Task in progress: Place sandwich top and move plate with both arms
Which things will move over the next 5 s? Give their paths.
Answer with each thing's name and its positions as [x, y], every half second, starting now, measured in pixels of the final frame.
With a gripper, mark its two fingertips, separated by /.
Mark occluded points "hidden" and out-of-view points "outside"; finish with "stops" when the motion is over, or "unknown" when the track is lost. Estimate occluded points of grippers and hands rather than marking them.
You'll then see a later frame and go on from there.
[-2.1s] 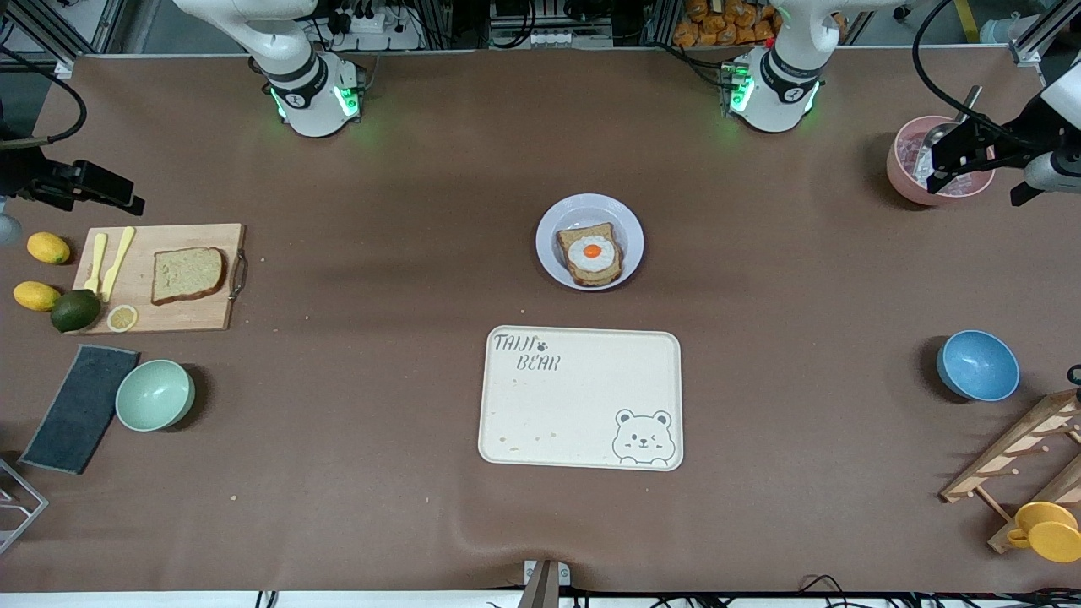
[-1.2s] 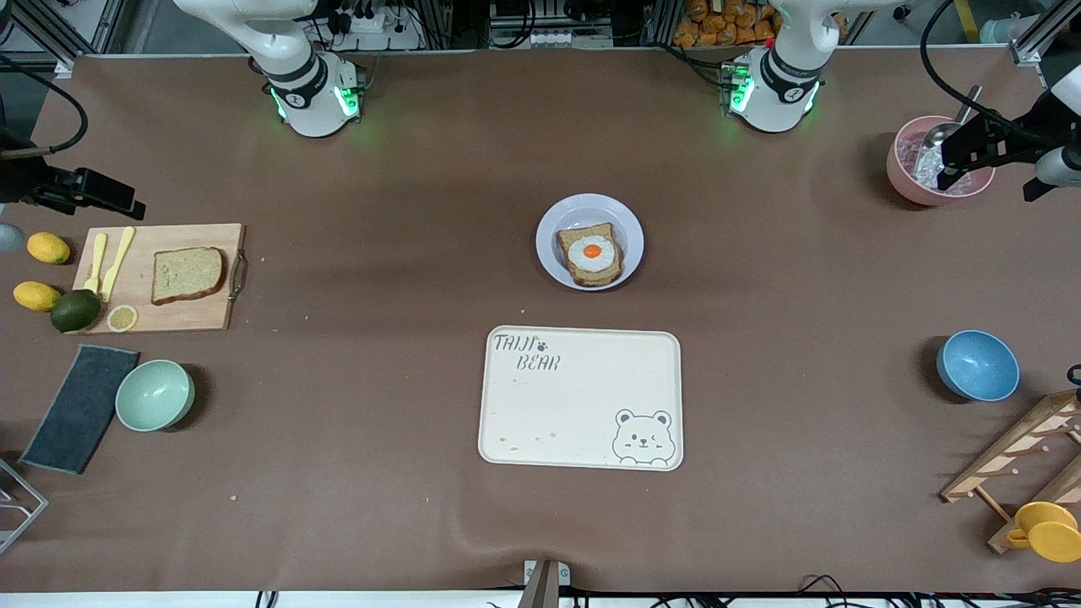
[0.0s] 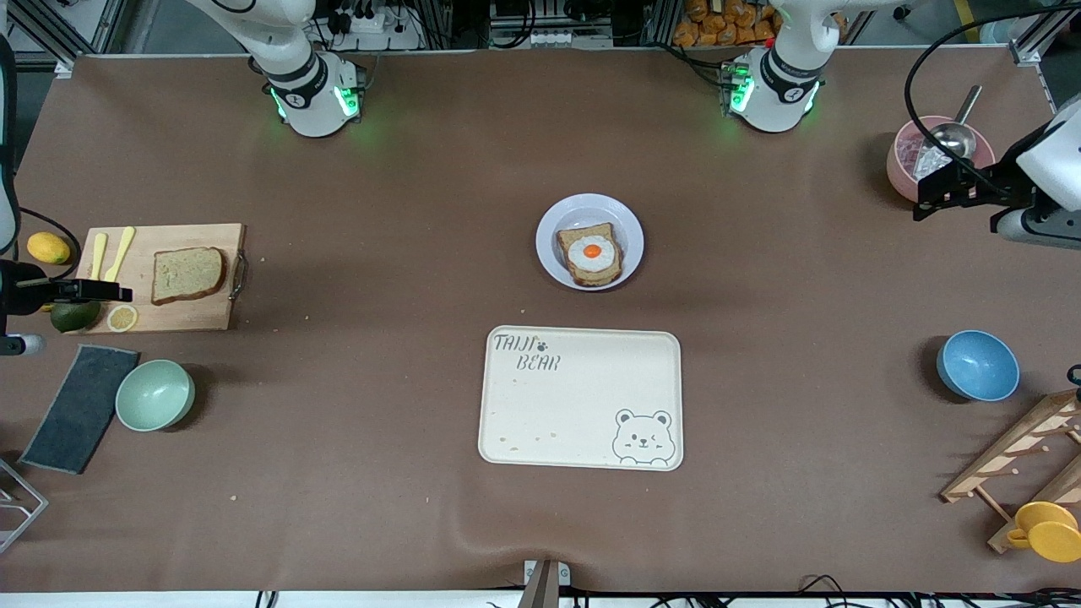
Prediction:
plain bread slice: [187, 274] [187, 274] [187, 274] [187, 274] [187, 274] [186, 275] [214, 277] [248, 279] [305, 278] [385, 274] [480, 268]
robot's left gripper: [917, 215]/[987, 225] [911, 218]/[976, 229] [883, 217]/[942, 230] [878, 217]/[935, 229] [869, 216]/[924, 229] [861, 220]/[914, 232] [857, 223]/[907, 235] [862, 221]/[915, 234] [872, 212]/[936, 225] stops
robot's right gripper: [83, 297]/[129, 295] [87, 295]/[127, 285] [108, 306]/[145, 294] [127, 299]/[159, 284] [147, 283]/[167, 274] [158, 280]/[163, 277] [172, 276]/[175, 274] [194, 280]/[197, 279] [276, 283]/[279, 282] [352, 273]/[355, 272] [442, 270]/[445, 269]

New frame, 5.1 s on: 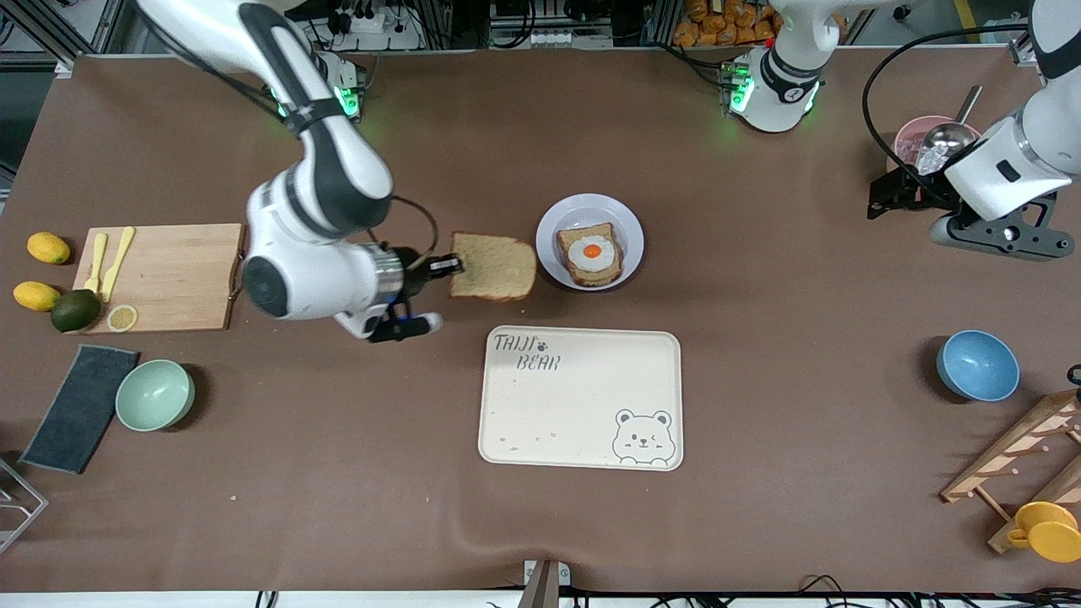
plain bread slice: [493, 267] [537, 249] [580, 231] [588, 233] [588, 238] stops
robot's left gripper: [872, 213]/[936, 226] [870, 216]/[934, 228] [868, 219]/[931, 231] [867, 222]/[929, 234] [867, 222]/[929, 234] [857, 230]/[917, 242] [824, 230]/[873, 244] [788, 231]/[820, 250] [766, 231]/[786, 249] [718, 229]/[728, 249] [684, 236]/[691, 255]
robot's right gripper: [455, 265]/[459, 264] [521, 241]/[524, 240] [555, 224]/[559, 223] [558, 232]/[561, 231] [550, 236]/[570, 232] [515, 255]/[554, 249] [405, 285]/[448, 282] [273, 332]/[315, 327] [159, 333]/[203, 319] [68, 322]/[113, 303] [30, 327]/[80, 304]

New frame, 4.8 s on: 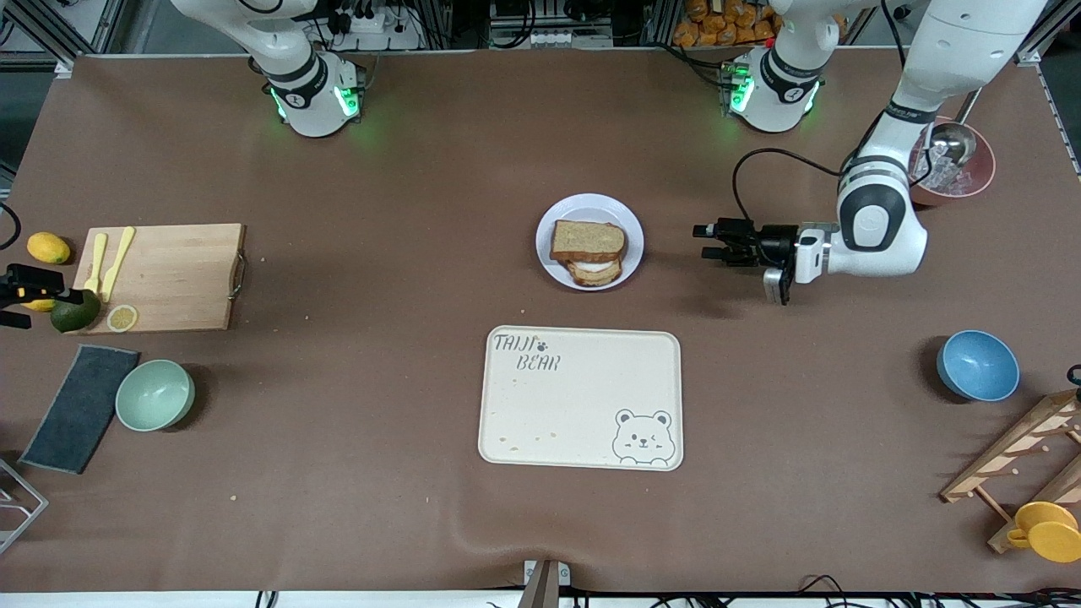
plain bread slice: [588, 241] [588, 241] [588, 241] [588, 240] [587, 240] [590, 245] [600, 251] [609, 274] [622, 313] [637, 351] [634, 393]
white round plate: [589, 241] [589, 241] [589, 241] [589, 241] [588, 241] [591, 246] [599, 251] [607, 274] [620, 313] [635, 349] [633, 391]
bread slice with fried egg: [591, 253] [591, 253] [591, 253] [591, 253] [590, 254] [594, 261] [604, 267] [613, 291] [631, 330] [650, 365] [648, 404]
robot's left gripper: [693, 233]/[701, 252] [658, 239]/[667, 255] [624, 235]/[636, 249] [626, 237]/[637, 249] [625, 242]/[627, 244] [629, 243]/[629, 244] [640, 249]/[640, 250] [646, 267]/[646, 268] [661, 300]/[661, 300] [674, 328]/[674, 328] [671, 363]/[670, 363]
robot's right gripper: [33, 322]/[81, 299] [20, 329]/[74, 305] [66, 302]/[121, 296] [89, 270]/[144, 269] [92, 268]/[150, 264] [84, 268]/[143, 265] [70, 265]/[133, 263] stops

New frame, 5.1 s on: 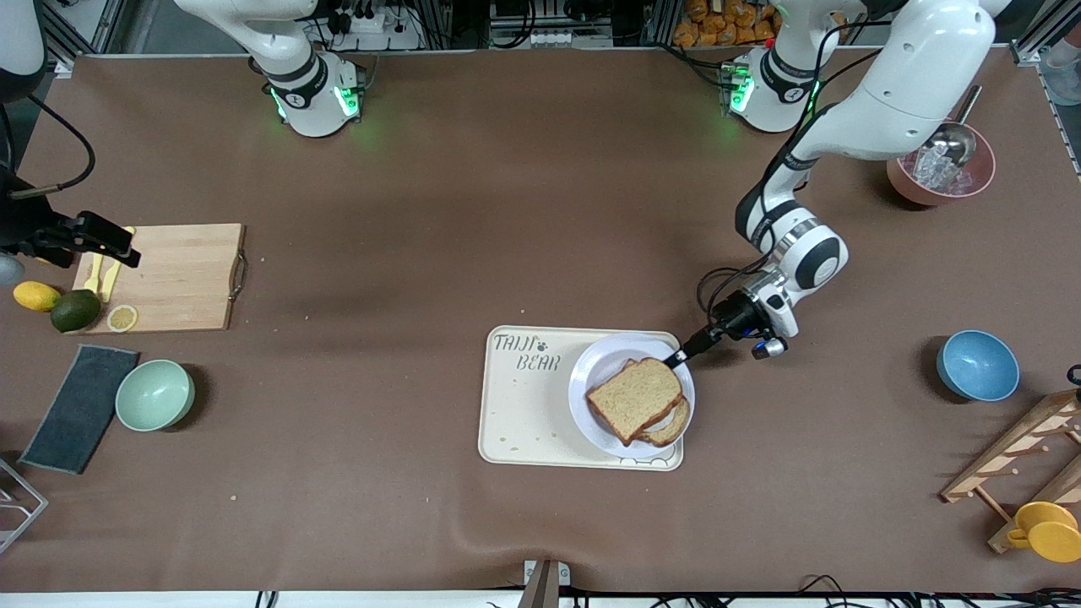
plain bread slice: [633, 399] [607, 408] stops
white round plate: [632, 397] [605, 403] stops
bread slice with fried egg: [647, 409] [622, 417] stops
robot's left gripper: [667, 367]/[667, 367] [637, 375]/[637, 375] [636, 378]/[638, 380] [643, 377]/[648, 380] [654, 376]/[661, 375] [686, 382]/[703, 379] [728, 393]/[757, 393] [763, 399]/[797, 402] [798, 389]/[837, 397] [856, 365]/[898, 381] [895, 344]/[946, 358]

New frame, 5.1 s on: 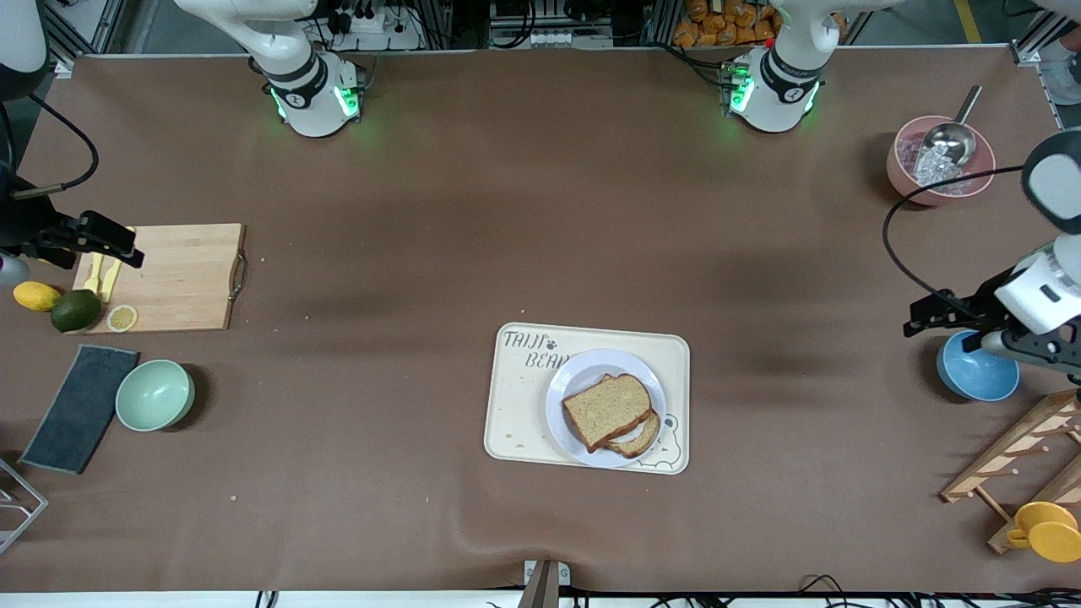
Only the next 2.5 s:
robot's left gripper: [909, 332]/[963, 346] [916, 278]/[981, 285] [914, 212]/[984, 219] [911, 195]/[989, 198] [910, 189]/[988, 194] [908, 186]/[985, 194]
robot's right gripper: [75, 263]/[138, 261] [66, 257]/[129, 256] [63, 252]/[127, 252] [54, 251]/[119, 251] stops

